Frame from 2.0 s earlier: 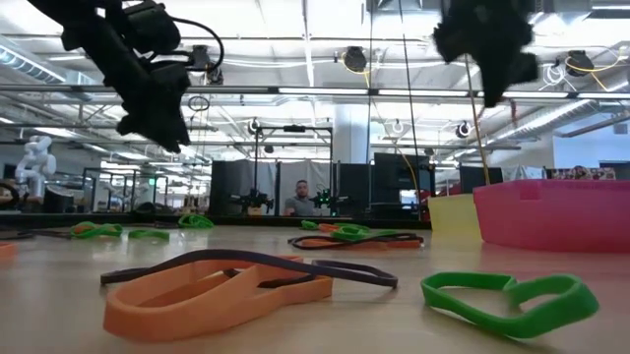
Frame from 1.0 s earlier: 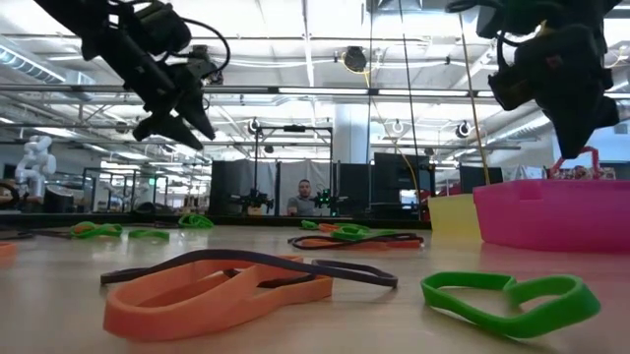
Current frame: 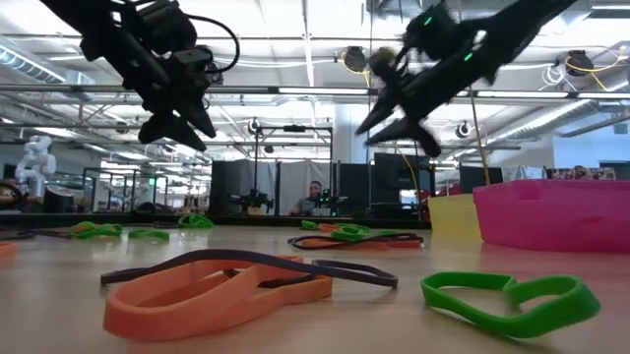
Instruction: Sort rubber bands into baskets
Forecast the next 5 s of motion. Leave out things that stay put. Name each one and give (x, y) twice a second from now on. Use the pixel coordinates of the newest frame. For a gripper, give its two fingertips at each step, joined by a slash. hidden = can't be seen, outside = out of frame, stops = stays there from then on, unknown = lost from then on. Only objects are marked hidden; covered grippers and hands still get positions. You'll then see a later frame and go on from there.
orange rubber band: (332, 227) (332, 227) (333, 227) (323, 212) (349, 174) (450, 144) (558, 138) (609, 179) hidden hidden hidden
robot's left gripper: (204, 151)/(213, 138) (184, 161)/(193, 148) (181, 162)/(191, 152) (181, 161)/(190, 151) (190, 157)/(194, 148) (224, 160)/(227, 149) (227, 181)/(236, 168) (227, 182)/(240, 168) (238, 168)/(250, 149) (180, 159)/(183, 142) (173, 154)/(170, 140)
robot's right gripper: (354, 136)/(361, 145) (320, 199)/(328, 203) (337, 238)/(346, 238) (329, 211)/(329, 211) (302, 138)/(302, 138) (462, 120)/(462, 120) (554, 131)/(554, 131) (610, 173)/(610, 173) (467, 113)/(468, 117) (337, 91)/(338, 97) (306, 168)/(310, 172)

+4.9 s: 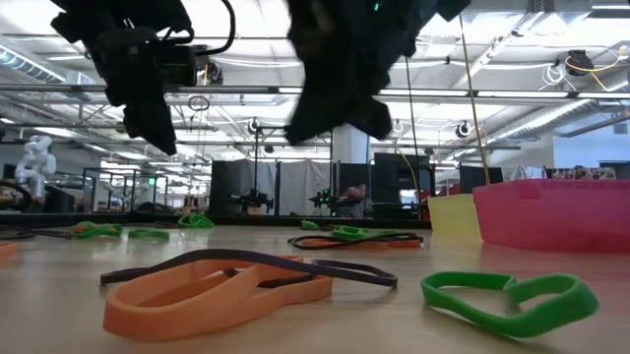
orange rubber band: (343, 244) (343, 244) (343, 244) (343, 244) (338, 202) (410, 152) (534, 97) (572, 144) (597, 180) hidden hidden
black rubber band: (356, 241) (356, 241) (356, 241) (356, 241) (356, 216) (347, 220) (333, 241) (330, 246) stops
robot's left gripper: (172, 154)/(171, 140) (179, 153)/(176, 142) (180, 153)/(178, 142) (178, 155)/(177, 144) (180, 155)/(178, 144) (188, 152)/(187, 142) (197, 146)/(196, 136) (200, 144)/(199, 134) (210, 140)/(213, 129) stops
robot's right gripper: (289, 143)/(292, 147) (309, 183)/(315, 186) (307, 239)/(313, 241) (308, 250)/(313, 251) (324, 228)/(324, 228) (368, 69)/(368, 69) (531, 85)/(531, 85) (576, 137)/(576, 137) (581, 190)/(581, 190) (595, 170)/(590, 172) (430, 128)/(439, 135)

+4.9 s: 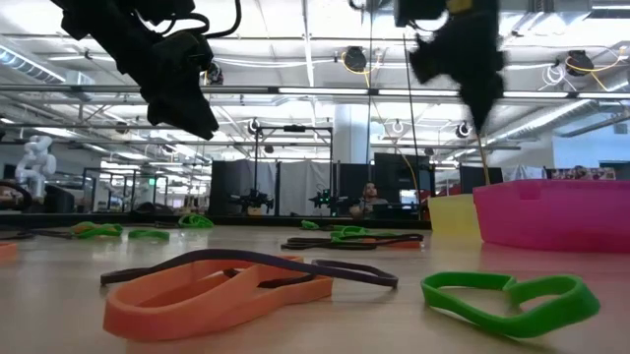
orange rubber band: (205, 296) (205, 296) (205, 296) (205, 296) (205, 296) (208, 294) (213, 292) (238, 225) (316, 166) (467, 144) (544, 173)
orange rubber band: (239, 294) (239, 294) (239, 294) (239, 294) (239, 294) (241, 293) (244, 291) (259, 257) (273, 241) (279, 265) (279, 265)
black rubber band: (250, 269) (250, 269) (250, 269) (250, 269) (250, 269) (248, 268) (246, 267) (257, 259) (289, 255) (348, 262) (348, 262)
robot's left gripper: (212, 139)/(217, 129) (201, 147)/(205, 137) (181, 158)/(181, 151) (195, 147)/(189, 138) stops
robot's right gripper: (475, 130)/(479, 137) (318, 70)/(327, 86) (238, 45)/(245, 81) (189, 97)/(207, 140) (272, 209)/(276, 220) (279, 249)/(281, 251) (271, 276)/(274, 276) (262, 231)/(262, 231) (386, 116)/(386, 116) (476, 124)/(476, 124) (562, 169)/(562, 169)

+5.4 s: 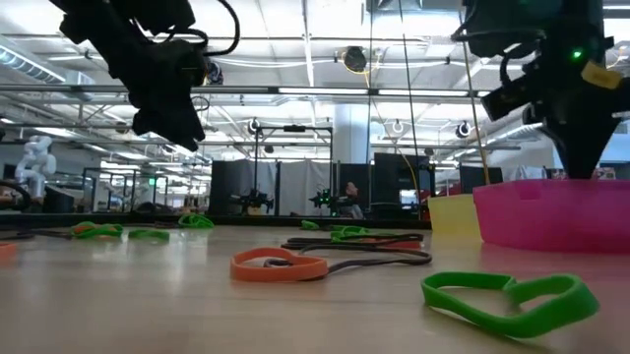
orange rubber band: (569, 189) (561, 175) hidden hidden hidden hidden hidden hidden hidden hidden hidden
orange rubber band: (5, 251) (5, 251) (5, 251) (5, 251) (5, 251) (5, 251) (8, 253) (13, 248) (15, 252) (104, 234) (399, 162)
robot's left gripper: (196, 151)/(203, 139) (187, 151)/(201, 134) (166, 151)/(179, 133) (83, 166)/(87, 161) (84, 165)/(78, 161) (83, 165)/(76, 161) (82, 166)/(78, 161) (110, 159)/(112, 151) (113, 158)/(116, 150) (115, 158)/(116, 150) (124, 156)/(124, 151)
robot's right gripper: (581, 186)/(581, 186) (552, 166)/(551, 166) (508, 154)/(501, 157) (290, 29)/(293, 47) (85, 95)/(105, 106) outside outside/(6, 271) (12, 301)/(39, 288) (54, 298)/(56, 297) (116, 213)/(116, 213) (381, 147)/(381, 147)

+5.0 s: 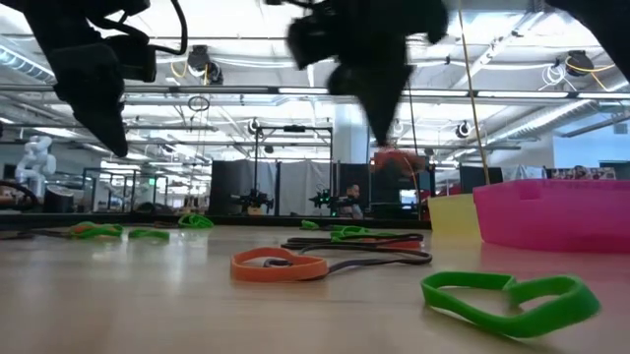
orange rubber band: (399, 162) (465, 171) (531, 179) hidden hidden hidden hidden hidden hidden hidden hidden
orange rubber band: (87, 230) (87, 230) (87, 230) (87, 230) (87, 230) (87, 230) (87, 230) (97, 218) (146, 158) (196, 98) (197, 88)
robot's left gripper: (124, 156)/(124, 151) (137, 151)/(139, 144) (128, 159)/(137, 153) (108, 167)/(125, 159) (101, 175)/(119, 172) (93, 200)/(103, 204) (93, 219)/(95, 227) (92, 235)/(93, 236) (156, 193)/(156, 193) (221, 94)/(221, 93) (214, 80)/(214, 79)
robot's right gripper: (381, 147)/(381, 147) (489, 132)/(489, 132) (538, 173)/(538, 173) (538, 171)/(534, 171) (523, 154)/(519, 158) (489, 125)/(492, 132) (437, 102)/(446, 114) (439, 99)/(451, 112) (355, 56)/(365, 73) (251, 44)/(261, 62) (237, 66)/(247, 83)

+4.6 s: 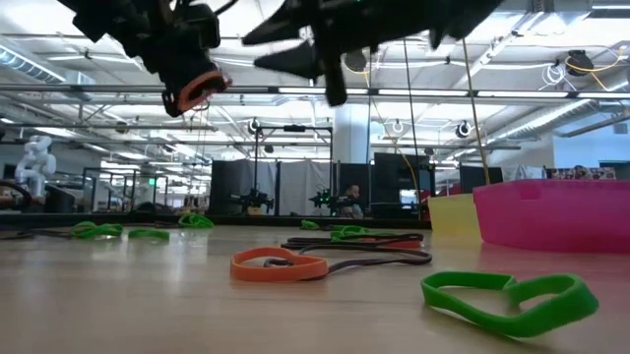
orange rubber band: (203, 89) (196, 88) (192, 87) (213, 74) (223, 76) (219, 92) (247, 133) (378, 125) (553, 125) (567, 127) hidden
robot's left gripper: (222, 87)/(222, 87) (214, 80)/(214, 79) (217, 83)/(217, 83) (245, 53)/(245, 52) (249, 58)/(249, 58) (242, 87)/(242, 85) (215, 109)/(212, 90) (187, 97)/(185, 85) (194, 110)/(190, 97) (215, 117)/(215, 100) (219, 115)/(221, 94)
robot's right gripper: (243, 44)/(253, 63) (237, 65)/(247, 83) (225, 45)/(240, 84) (213, 51)/(232, 99) (212, 56)/(227, 97) (220, 82)/(221, 84) (233, 136)/(233, 137) (373, 125)/(373, 125) (568, 131)/(568, 131) (581, 139)/(587, 138) (465, 135)/(474, 140)

